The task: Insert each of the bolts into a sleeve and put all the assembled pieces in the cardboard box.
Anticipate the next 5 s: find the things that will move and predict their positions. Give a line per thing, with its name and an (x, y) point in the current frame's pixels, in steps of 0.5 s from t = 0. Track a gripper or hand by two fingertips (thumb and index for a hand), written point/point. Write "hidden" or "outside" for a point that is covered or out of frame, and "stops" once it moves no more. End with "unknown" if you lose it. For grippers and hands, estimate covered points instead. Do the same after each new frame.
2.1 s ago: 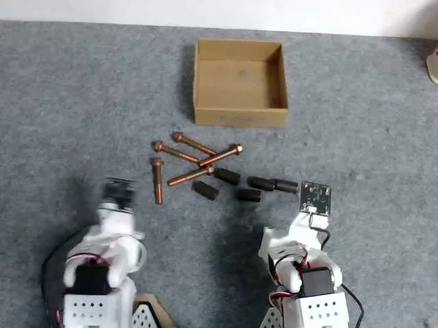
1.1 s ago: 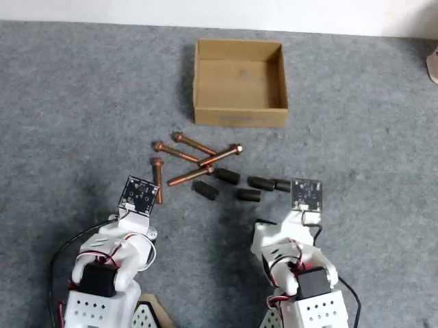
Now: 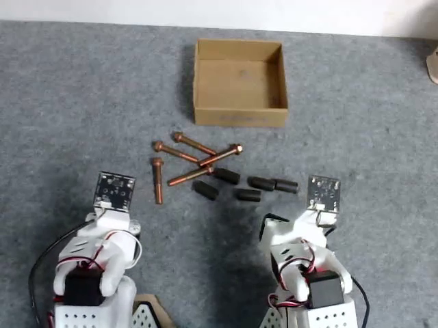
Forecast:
left gripper: (118, 218)/(123, 219) (121, 200)/(128, 200) (125, 182)/(133, 182) (127, 173)/(136, 172) (126, 179)/(138, 176) (131, 185)/(147, 181) (144, 184)/(164, 182) (149, 183)/(177, 181) (147, 171)/(174, 169) (145, 173)/(168, 172) (138, 177)/(160, 175)
right gripper: (293, 221)/(287, 220) (296, 215)/(290, 213) (299, 208)/(292, 206) (298, 201)/(289, 201) (290, 196)/(280, 198) (295, 194)/(281, 199) (290, 199)/(275, 205) (285, 203)/(270, 210) (284, 204)/(269, 211) stops

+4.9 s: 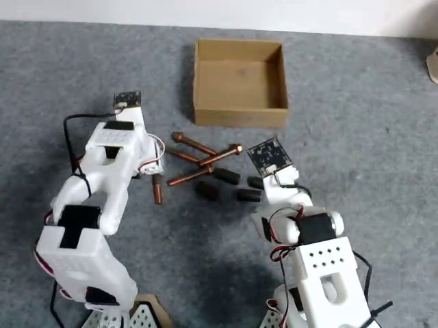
left gripper: (138, 177)/(160, 176) (139, 176)/(159, 174) (151, 174)/(163, 172) (152, 174)/(163, 170) (152, 173)/(162, 169) (152, 173)/(162, 168) stops
right gripper: (283, 206)/(268, 213) (283, 206)/(268, 213) (282, 208)/(267, 215) (274, 201)/(261, 212) (266, 195)/(254, 209) (259, 190)/(250, 207) (255, 189)/(249, 206) (251, 188)/(248, 205) (250, 188)/(247, 202) (254, 186)/(248, 196) (265, 176)/(256, 183)

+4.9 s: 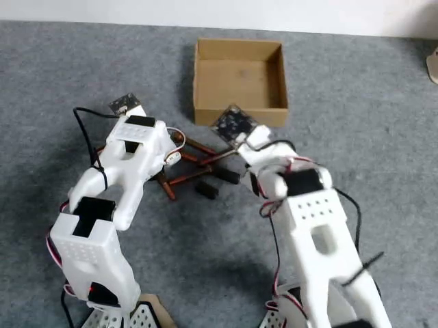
copper bolt: (162, 179) (158, 165) (156, 161) (162, 154) (179, 156) (189, 153) (197, 155) (206, 164) (208, 166) (213, 172) (216, 176)
black sleeve: hidden (264, 189) (260, 198) (251, 199) (243, 197) (234, 193) (230, 192) (229, 193) (229, 193) (230, 194) (232, 196)
left gripper: (152, 173)/(162, 168) (148, 158)/(158, 153) (146, 151)/(156, 146) (151, 142)/(162, 138) (169, 142)/(182, 138) (179, 139)/(192, 135) (185, 144)/(199, 140) (194, 155)/(209, 152) (195, 157)/(210, 154) (201, 162)/(216, 159) (205, 165)/(220, 162)
right gripper: (264, 175)/(255, 183) (268, 179)/(257, 185) (265, 190)/(253, 195) (256, 191)/(244, 197) (248, 190)/(236, 195) (237, 184)/(224, 191) (231, 182)/(219, 189) (231, 182)/(218, 190) (231, 183)/(219, 190) (232, 184)/(219, 192) (235, 186)/(222, 194)

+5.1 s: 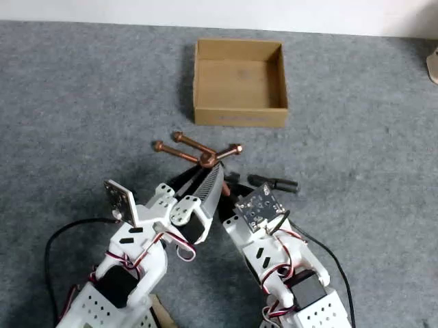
copper bolt: (217, 176) (213, 174) (215, 175) (220, 181) (225, 188) (229, 193) (229, 192) (233, 208) (252, 195) (261, 195) (261, 203)
black sleeve: (232, 196) (231, 196) (230, 196) (232, 197) (236, 200) (235, 202) (233, 203) (232, 205) (252, 195) (261, 195) (261, 203)
left gripper: (205, 165)/(221, 163) (201, 163)/(216, 160) (202, 164)/(217, 162) (208, 172)/(223, 170) (213, 179)/(228, 177) (216, 183)/(232, 182) (217, 182)/(233, 180) (216, 178)/(248, 207) (212, 174)/(260, 199) (179, 157)/(220, 162) (167, 166)/(190, 162)
right gripper: (235, 187)/(223, 194) (234, 187)/(222, 195) (233, 187)/(221, 195) (235, 188)/(223, 195) (240, 190)/(228, 197) (239, 193)/(227, 200) (237, 193)/(224, 201) (235, 193)/(220, 201) (259, 179)/(241, 186) (268, 180)/(251, 185) (268, 189)/(252, 193)

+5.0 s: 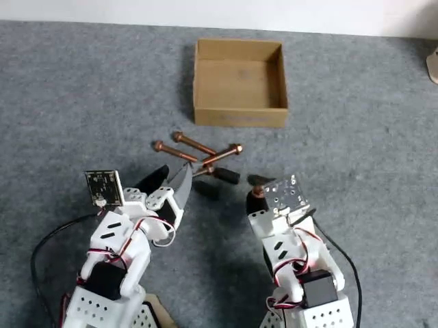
copper bolt: (261, 203) (260, 182) (262, 138) (271, 98) (276, 80) (278, 83) (280, 85) (282, 87) (283, 89) stops
black sleeve: (261, 203) (260, 182) (261, 146) hidden hidden hidden hidden hidden hidden hidden (283, 90)
cardboard box: (240, 83) (240, 83) (240, 83) (240, 83) (240, 83) (241, 83) (245, 83) (249, 84) (252, 87) stops
right gripper: (268, 189)/(252, 193) (266, 169)/(251, 174) (269, 128)/(255, 132) (277, 90)/(264, 93) (283, 74)/(270, 77) (285, 79)/(272, 80) (287, 82)/(274, 83) (289, 84)/(275, 85) (293, 83)/(277, 84) (305, 79)/(284, 80) (308, 100)/(287, 100)
hand on the right: outside outside outside outside (408, 309)/(413, 299) (398, 298)/(399, 288) (393, 293)/(387, 282) (391, 294)/(380, 279) (397, 307)/(390, 293) outside outside

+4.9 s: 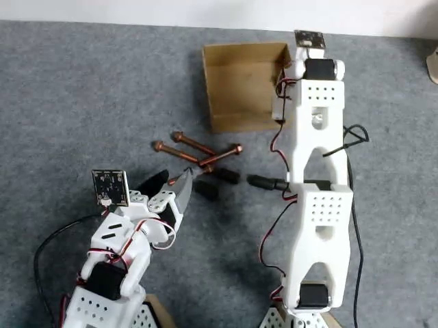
left gripper: (167, 171)/(190, 168) (167, 171)/(190, 168) (180, 189)/(209, 197) (164, 182)/(188, 191) (162, 190)/(183, 200) (188, 183)/(202, 200) (202, 176)/(210, 195) (208, 163)/(214, 183) (213, 156)/(218, 177) (217, 152)/(222, 172) (221, 148)/(226, 168)
right gripper: (307, 98)/(286, 98) (312, 108)/(291, 108) (314, 126)/(293, 126) (307, 167)/(286, 167) (310, 176)/(289, 176) (306, 181)/(286, 181) stops

